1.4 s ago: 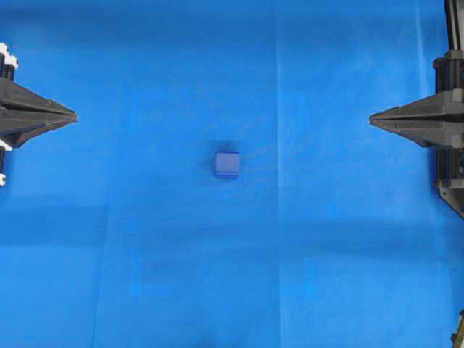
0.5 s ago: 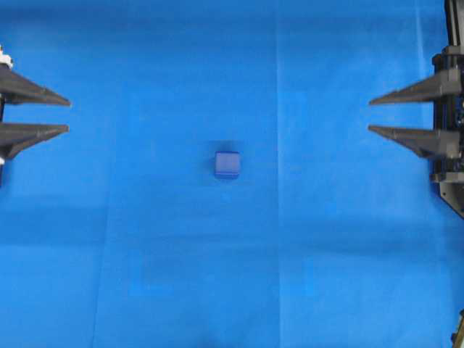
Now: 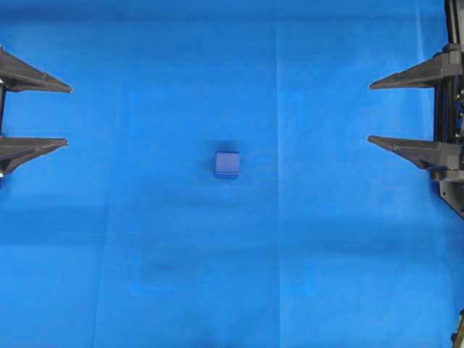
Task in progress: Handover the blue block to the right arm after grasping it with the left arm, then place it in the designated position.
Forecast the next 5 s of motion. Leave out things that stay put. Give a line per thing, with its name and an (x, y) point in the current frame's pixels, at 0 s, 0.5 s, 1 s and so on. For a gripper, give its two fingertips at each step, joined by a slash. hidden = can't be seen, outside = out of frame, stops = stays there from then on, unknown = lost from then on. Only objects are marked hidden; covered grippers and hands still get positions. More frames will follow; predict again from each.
robot's left gripper: (67, 82)/(59, 148) (102, 77)/(99, 141) (200, 80)/(201, 143) (255, 87)/(258, 148) (249, 107)/(253, 163) (232, 118)/(234, 172) (231, 119)/(233, 173) (233, 119)/(236, 172) (235, 118)/(237, 172) (235, 129)/(238, 180) (237, 144)/(239, 191)

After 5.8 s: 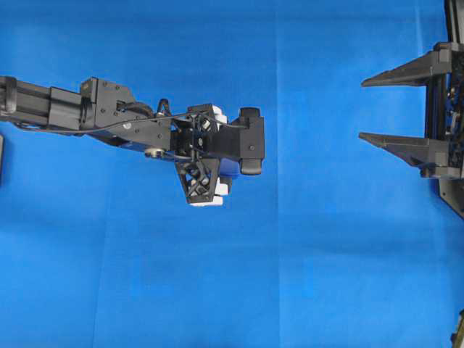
blue block: (228, 165) (226, 163) (224, 162) (219, 155) (215, 146) (215, 145) (215, 144) (215, 134) (216, 123) (218, 119) (218, 118)
robot's left gripper: (236, 154)/(238, 192) (237, 164)/(237, 190) (231, 163)/(232, 189) (229, 147)/(229, 176) (226, 135)/(226, 166) (226, 135)/(226, 166) (225, 133)/(226, 165) (224, 130)/(225, 162) (228, 112)/(228, 147) (228, 103)/(227, 140) (227, 103)/(227, 140)

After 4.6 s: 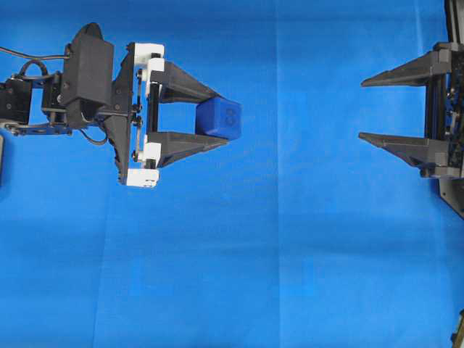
robot's right gripper: (366, 142)/(364, 78) (365, 141)/(364, 77) (363, 145)/(364, 76) (361, 144)/(373, 80) (355, 144)/(369, 103) (355, 144)/(371, 104) (355, 144)/(371, 104) (355, 144)/(371, 104) (318, 150)/(325, 110) (252, 158)/(246, 119) (216, 158)/(204, 120)

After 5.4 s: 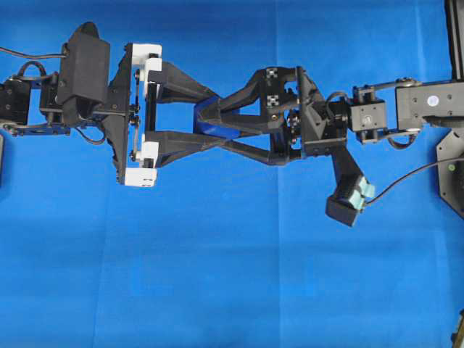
blue block: (217, 118) (216, 116) (216, 116) (220, 115) (237, 114) (279, 109) (292, 110) (300, 111) (310, 110) stops
robot's left gripper: (226, 102)/(225, 139) (225, 101)/(225, 137) (225, 102)/(225, 139) (225, 89)/(225, 156) (219, 89)/(218, 155) (206, 87)/(204, 154) stops
robot's right gripper: (213, 153)/(201, 120) (211, 144)/(201, 122) (211, 143)/(201, 121) (210, 142)/(200, 119) (231, 140)/(224, 117) (278, 135)/(274, 111) (282, 135)/(279, 110) (294, 134)/(292, 92) (301, 133)/(300, 94) stops

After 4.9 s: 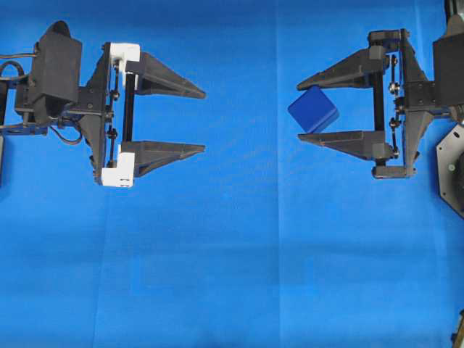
blue block: (313, 110) (313, 110) (314, 111) (324, 118) (328, 121) (328, 122) (299, 133) (259, 152) (230, 167) (219, 170) (216, 167)
robot's right gripper: (302, 133)/(301, 94) (302, 132)/(301, 94) (303, 133)/(302, 95) (310, 139)/(311, 104) (314, 143)/(315, 109) (313, 143)/(315, 109) (291, 151)/(293, 118) (243, 174)/(244, 145) (214, 187)/(215, 160) (205, 190)/(207, 164) (203, 186)/(206, 160)

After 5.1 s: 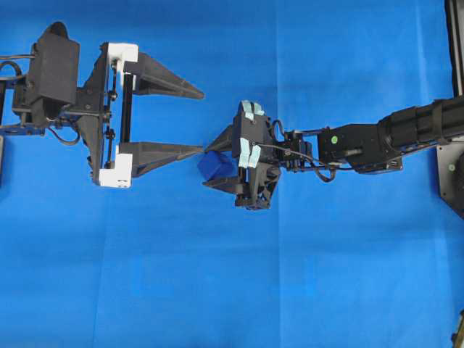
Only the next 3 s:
blue block: (215, 167) (221, 166) (226, 165) stops
robot's right gripper: (202, 185)/(205, 160) (200, 189)/(206, 153) (206, 186)/(211, 147) (243, 169)/(246, 125) (287, 155)/(288, 105) (288, 153)/(289, 104) (303, 145)/(300, 91)

